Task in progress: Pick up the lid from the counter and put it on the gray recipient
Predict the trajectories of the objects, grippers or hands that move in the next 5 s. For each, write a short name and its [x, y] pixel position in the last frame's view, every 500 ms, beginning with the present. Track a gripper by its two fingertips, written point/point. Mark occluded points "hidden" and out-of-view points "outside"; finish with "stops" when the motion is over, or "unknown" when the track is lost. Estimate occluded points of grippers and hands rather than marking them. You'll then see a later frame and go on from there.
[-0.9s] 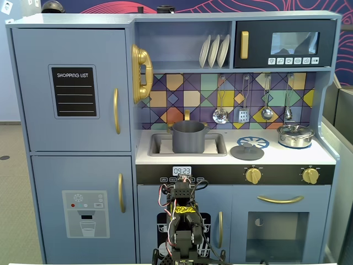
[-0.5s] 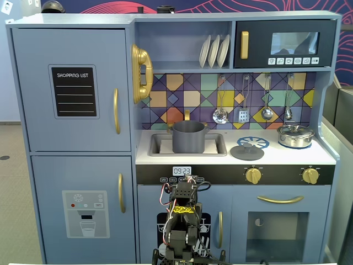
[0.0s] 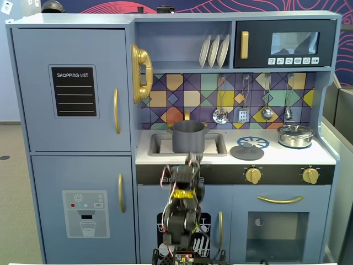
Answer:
gray pot lid: [247, 152] [247, 152] [247, 152] [247, 152] [247, 152] [249, 152] [250, 152] [247, 146] [230, 123] [205, 123] [190, 123]
black robot gripper: [199, 177]/[196, 177] [211, 141]/[204, 141] [236, 146]/[220, 145] [245, 147]/[231, 147] [252, 147]/[238, 146] [252, 147]/[243, 146] [253, 146]/[247, 146] [250, 139]/[244, 138] [233, 116]/[227, 116] [208, 116]/[202, 116] [193, 116]/[186, 116]

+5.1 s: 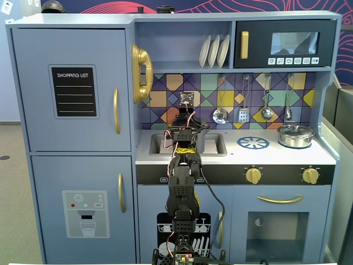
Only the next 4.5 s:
black robot gripper: [193, 116]/[186, 116] [193, 120]/[186, 120] [192, 120]/[184, 120] [193, 120]/[178, 121] [194, 121]/[173, 122] [186, 131]/[171, 131] [184, 163]/[179, 163] [187, 185]/[183, 185] [189, 192]/[186, 192] [189, 192]/[186, 192]

